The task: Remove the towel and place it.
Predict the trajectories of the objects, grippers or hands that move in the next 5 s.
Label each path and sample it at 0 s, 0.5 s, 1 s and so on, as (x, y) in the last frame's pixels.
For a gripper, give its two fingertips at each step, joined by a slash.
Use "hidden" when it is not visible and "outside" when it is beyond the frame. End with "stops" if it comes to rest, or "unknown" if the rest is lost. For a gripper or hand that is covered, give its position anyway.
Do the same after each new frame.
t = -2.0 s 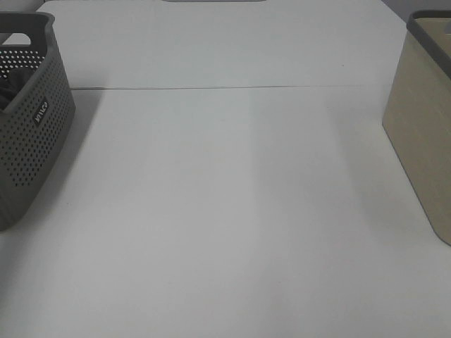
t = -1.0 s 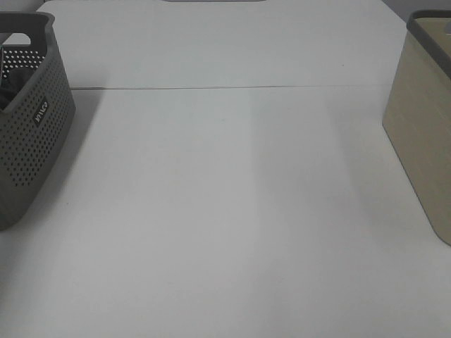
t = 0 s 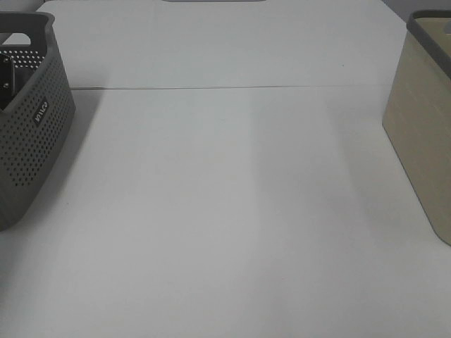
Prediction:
dark grey towel: (12, 86) (12, 86) (12, 86) (9, 83) (6, 60) (45, 54) (89, 52) (134, 49) (133, 48) (128, 47) (123, 46)
right gripper: outside outside outside outside outside outside outside (396, 106)/(450, 42) (316, 96)/(358, 41) (229, 86)/(258, 40) (143, 76)/(159, 39)

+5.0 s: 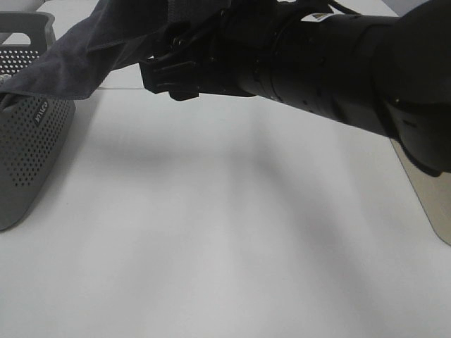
dark grey towel: (123, 46) (120, 43) (117, 41) (124, 44) (133, 47) (160, 53) (195, 59) (229, 66) (261, 77) (292, 91) (309, 102)
right gripper: (143, 76)/(159, 39) (158, 65)/(171, 38) (172, 53)/(183, 37) (200, 45)/(206, 33) (230, 37)/(231, 28) outside outside outside outside outside outside

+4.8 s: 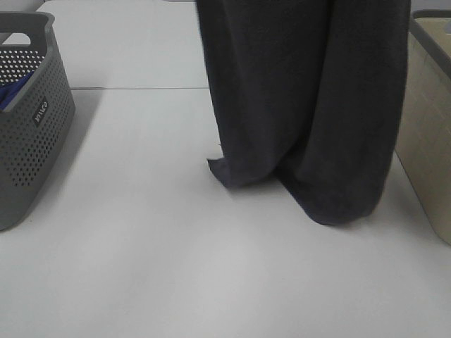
dark grey towel: (310, 99) (303, 105) (253, 94) (208, 83) (183, 92) (165, 98) (181, 90) (196, 83) (203, 77) (222, 59) (222, 50)

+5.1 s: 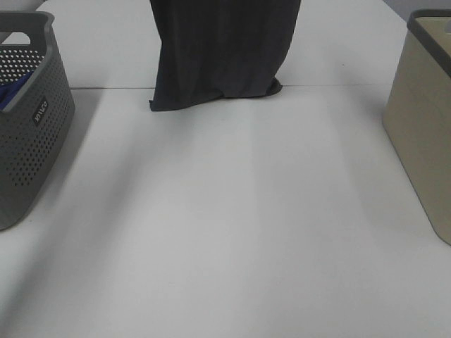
dark grey towel: (222, 49) (224, 53) (227, 57) (223, 98) (218, 144) (219, 191) (225, 230) (228, 243) (232, 244) stops
left gripper: outside outside outside outside outside (46, 227)/(55, 216) (42, 312)/(52, 303) (49, 337)/(58, 337) outside outside outside
right gripper: outside outside outside outside outside (411, 173)/(416, 185) (404, 285)/(411, 296) (402, 325)/(410, 335) outside outside outside

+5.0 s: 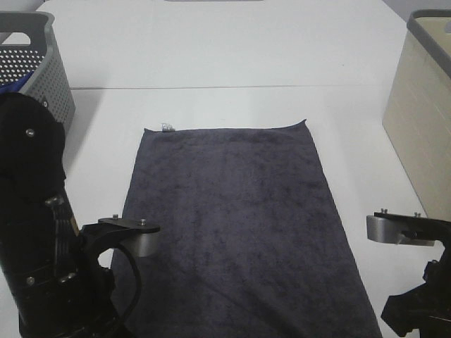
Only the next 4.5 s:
left gripper: outside outside outside outside (101, 215)/(150, 226) (82, 149)/(128, 151) (99, 139)/(140, 140) (111, 137)/(148, 138) (116, 145)/(151, 145) (122, 145)/(156, 144)
right gripper: outside outside outside outside (359, 182)/(410, 182) (339, 109)/(392, 113) (315, 111)/(362, 114) (298, 120)/(340, 122) (291, 137)/(330, 137) (287, 137)/(324, 138)

